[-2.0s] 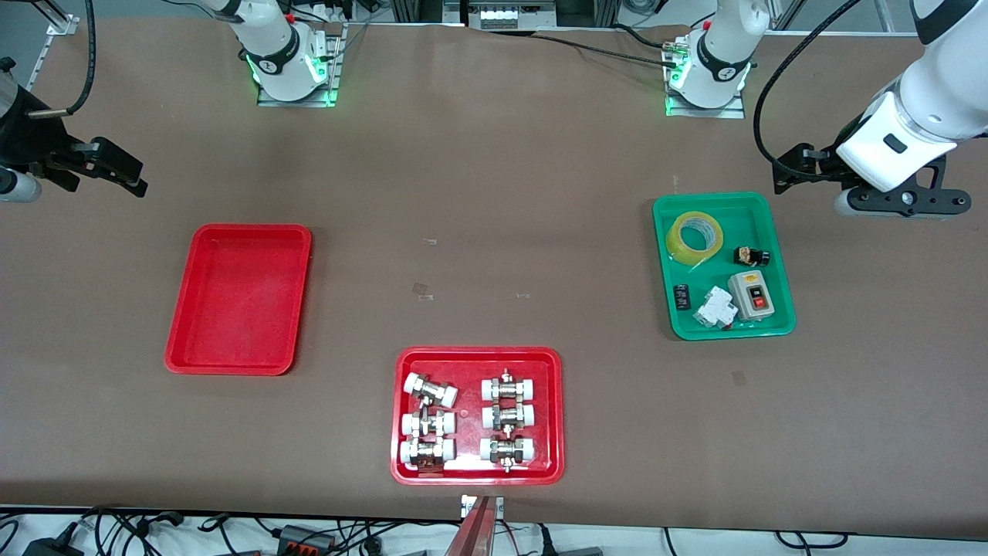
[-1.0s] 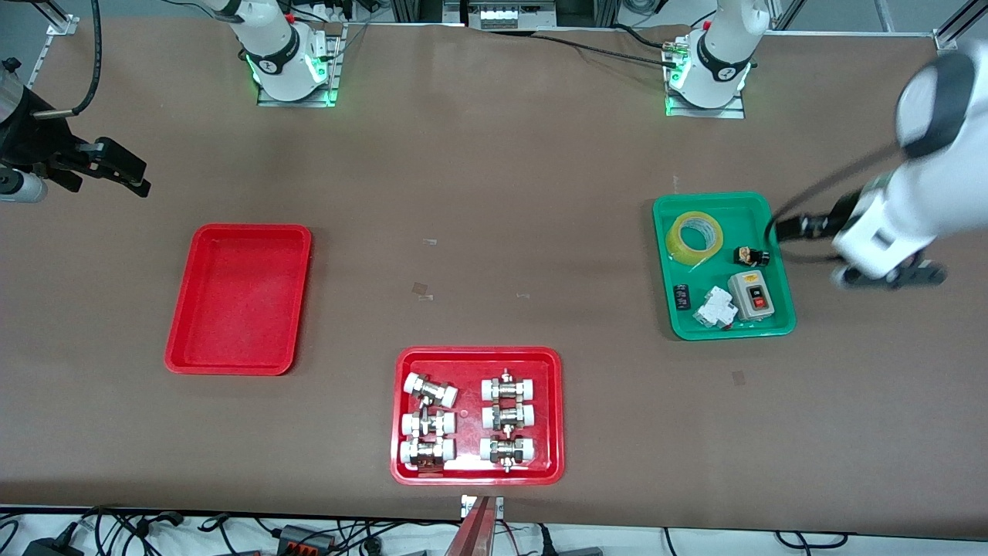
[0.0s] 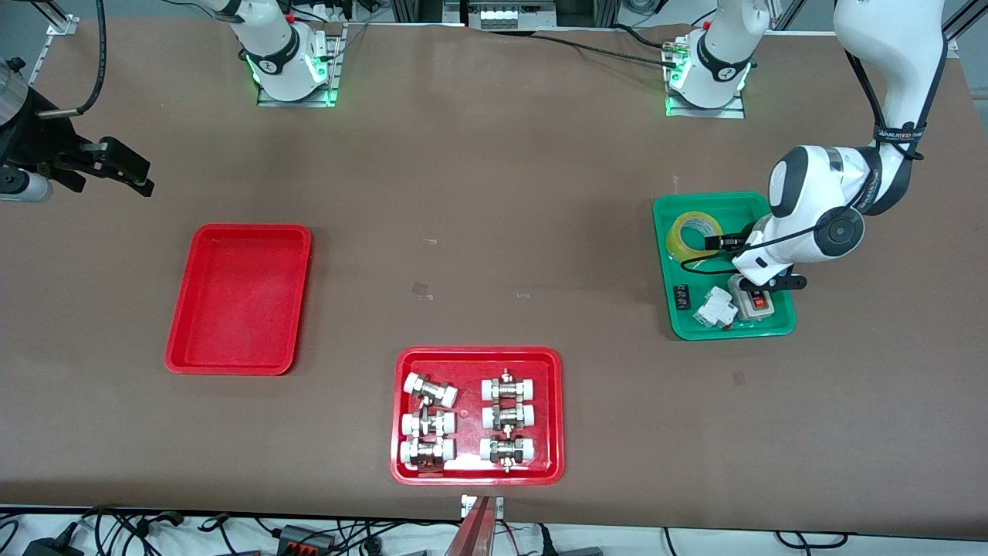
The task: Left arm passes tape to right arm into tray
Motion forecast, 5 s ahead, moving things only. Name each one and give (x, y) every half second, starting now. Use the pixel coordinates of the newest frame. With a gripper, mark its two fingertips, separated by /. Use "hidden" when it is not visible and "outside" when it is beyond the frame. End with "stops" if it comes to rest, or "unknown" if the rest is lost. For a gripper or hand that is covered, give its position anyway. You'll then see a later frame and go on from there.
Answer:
yellow tape roll: (695, 238) (695, 238) (695, 238) (695, 238) (695, 238) (697, 239) (707, 238) (763, 216) (703, 221) (549, 283) (477, 292)
robot's left gripper: (710, 244)/(750, 242) (706, 237)/(745, 235) (703, 236)/(743, 232) (703, 238)/(737, 235) (708, 237)/(728, 235) (713, 236)/(722, 235) (723, 235)/(732, 234) (791, 211)/(802, 211) (729, 214)/(740, 216) (573, 275)/(583, 274) (491, 276)/(499, 271)
robot's right gripper: (84, 186)/(147, 191) (85, 186)/(148, 191) (85, 187)/(148, 191) (86, 187)/(149, 191) (86, 187)/(149, 191) (87, 187)/(149, 191) (87, 187)/(150, 191) (87, 187)/(149, 191) (92, 193)/(154, 198) (105, 187)/(165, 191) (187, 188)/(232, 185)

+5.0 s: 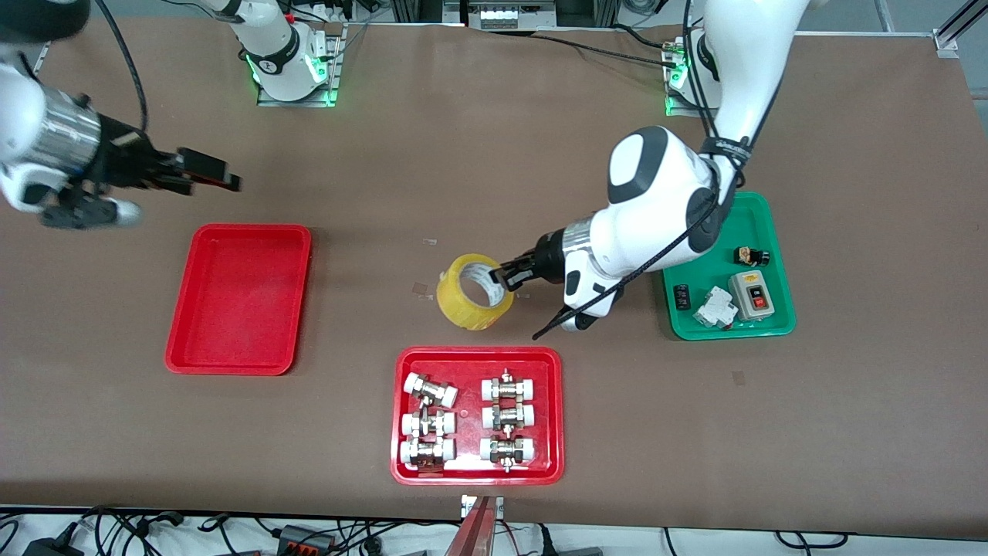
yellow tape roll: (474, 292) (448, 293) (440, 293) (437, 295) (415, 303) (382, 313) (339, 318) (264, 300) (256, 293) (249, 298) (249, 300)
robot's left gripper: (490, 276)/(497, 271) (457, 273)/(462, 265) (447, 273)/(452, 264) (444, 274)/(449, 266) (445, 281)/(451, 270) (494, 337)/(508, 297) (617, 310)/(652, 288) (762, 255)/(819, 258) (815, 235)/(873, 240) (798, 218)/(857, 225) (817, 226)/(881, 229)
robot's right gripper: (192, 190)/(236, 186) (324, 249)/(359, 241) (376, 299)/(404, 292) (402, 305)/(432, 297) (413, 306)/(431, 300) (407, 311)/(425, 305) (317, 322)/(330, 316) (245, 302)/(254, 292) (240, 294)/(247, 282) (215, 311)/(237, 286) (148, 290)/(191, 268)

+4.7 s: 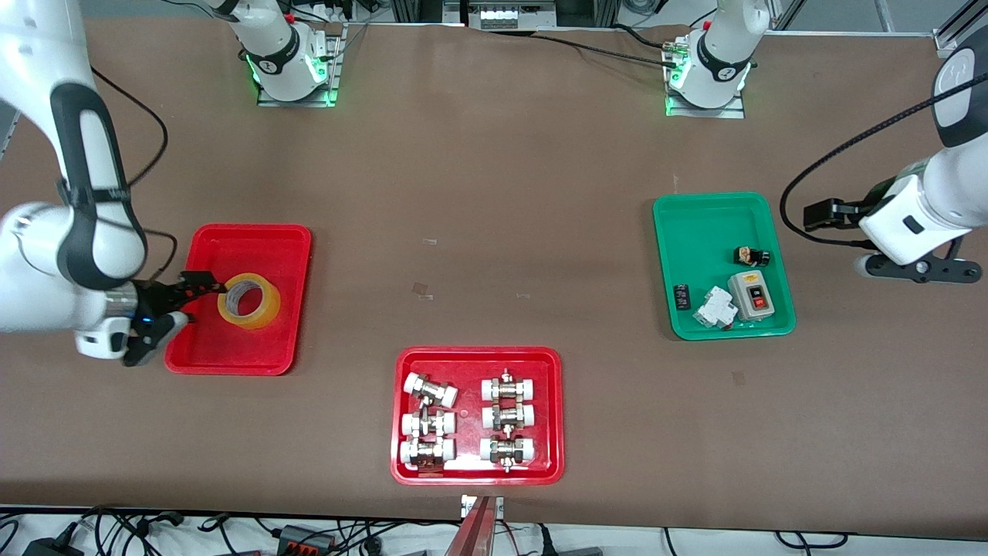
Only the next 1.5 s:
robot's right gripper: (192, 316)/(221, 289) (128, 248)/(180, 235) (123, 182)/(182, 177) (91, 186)/(154, 186)

